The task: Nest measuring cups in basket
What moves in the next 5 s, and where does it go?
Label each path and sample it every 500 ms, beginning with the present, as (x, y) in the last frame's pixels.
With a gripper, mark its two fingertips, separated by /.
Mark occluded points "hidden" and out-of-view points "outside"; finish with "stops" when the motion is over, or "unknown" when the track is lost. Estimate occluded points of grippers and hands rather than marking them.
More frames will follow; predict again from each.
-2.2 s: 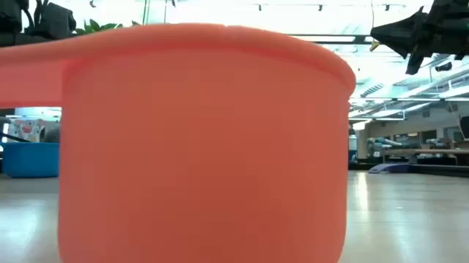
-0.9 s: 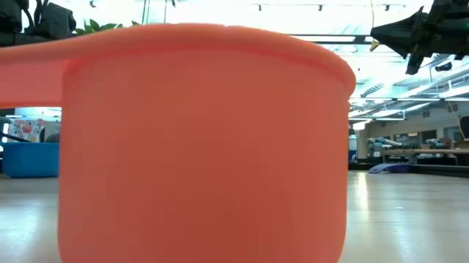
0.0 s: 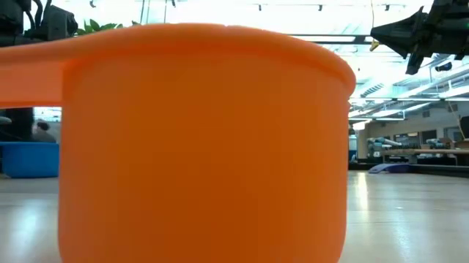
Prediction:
robot's left gripper: (130, 65)/(129, 64) (126, 37)/(126, 36) (125, 30)/(124, 29) (129, 48)/(128, 46) (127, 37)/(127, 36) (125, 34)/(125, 33) (126, 37)/(126, 36) stops
robot's right gripper: (369, 34)/(368, 36) (369, 33)/(369, 35) (370, 29)/(370, 31) (372, 26)/(372, 28) (372, 11)/(372, 11) outside outside outside outside/(268, 25) outside/(250, 19) (228, 26)/(224, 65)

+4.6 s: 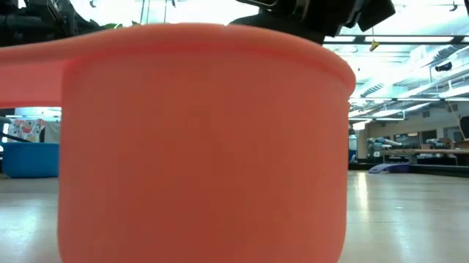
orange measuring cup: (189, 142) (189, 142) (189, 142) (189, 142) (189, 142) (96, 132) (69, 131) stops
robot's left gripper: (125, 39)/(125, 38) (125, 41)/(125, 40) (125, 41)/(125, 40) (125, 41)/(125, 40) (125, 41)/(125, 40) (125, 43)/(125, 42) (126, 45)/(125, 44) (126, 46)/(125, 45) (125, 54)/(125, 53) (121, 48)/(120, 47) (120, 47)/(120, 46)
robot's right gripper: outside/(237, 30) (209, 25)/(207, 63) (239, 57)/(237, 79) (247, 60)/(246, 84) (251, 71)/(250, 93) (239, 105)/(239, 128) (196, 4)/(197, 46) (189, 43)/(190, 73) (174, 40)/(182, 71) outside outside

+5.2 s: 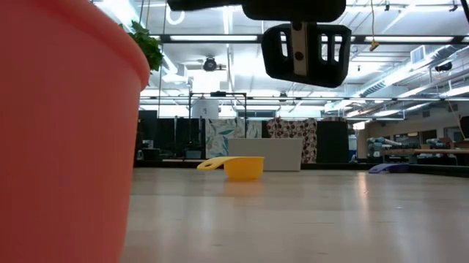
robot's left gripper: (120, 47)/(120, 46) (118, 45)/(117, 44) (108, 36)/(107, 34) (115, 4)/(114, 3) (81, 16)/(78, 14) (15, 4)/(13, 3) (74, 37)/(73, 36) outside outside outside outside
robot's right gripper: outside/(191, 2) outside outside/(171, 2) outside outside/(168, 1) (171, 48)/(175, 56) (230, 129)/(230, 129) (218, 3)/(218, 4) outside outside outside

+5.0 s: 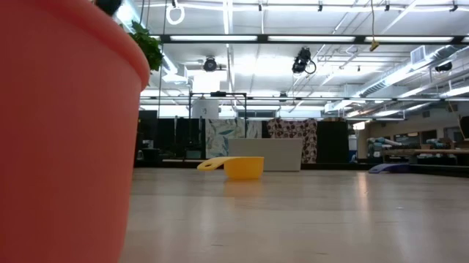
orange measuring cup: (66, 131) (66, 131) (66, 131) (70, 133) (81, 142) (148, 161) (214, 159) (220, 159) stops
robot's left gripper: outside outside (21, 43)/(18, 41) (36, 95)/(34, 94) (126, 124)/(125, 123) (230, 129)/(230, 129) (269, 128)/(269, 128) (258, 46)/(258, 46) outside outside outside

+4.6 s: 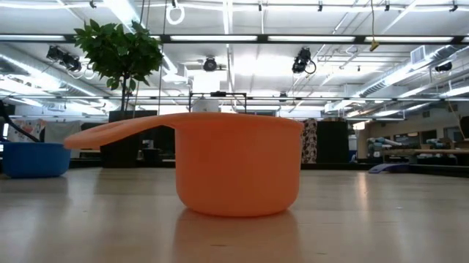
robot's left gripper: outside outside outside outside outside outside outside outside (21, 66)/(27, 65) (45, 101)/(57, 104) (48, 127)/(59, 131)

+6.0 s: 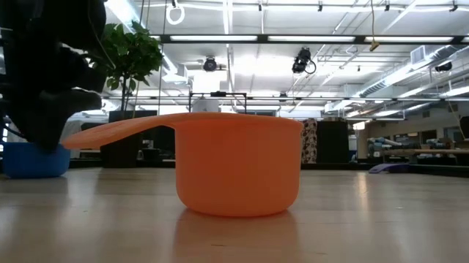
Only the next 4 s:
orange measuring cup: (221, 159) (221, 159) (221, 159) (221, 159) (221, 159) (221, 159) (212, 159) (190, 159) (194, 154)
blue measuring cup: (34, 159) (35, 154) (54, 115) (91, 28) (142, 32) (194, 36) (209, 45) (169, 64) (164, 97)
robot's left gripper: (40, 149)/(51, 154) (52, 152)/(53, 153) (84, 105)/(84, 105) outside (161, 19)/(162, 16) outside (261, 10)/(264, 8) (252, 61)/(255, 59) (240, 104)/(242, 104)

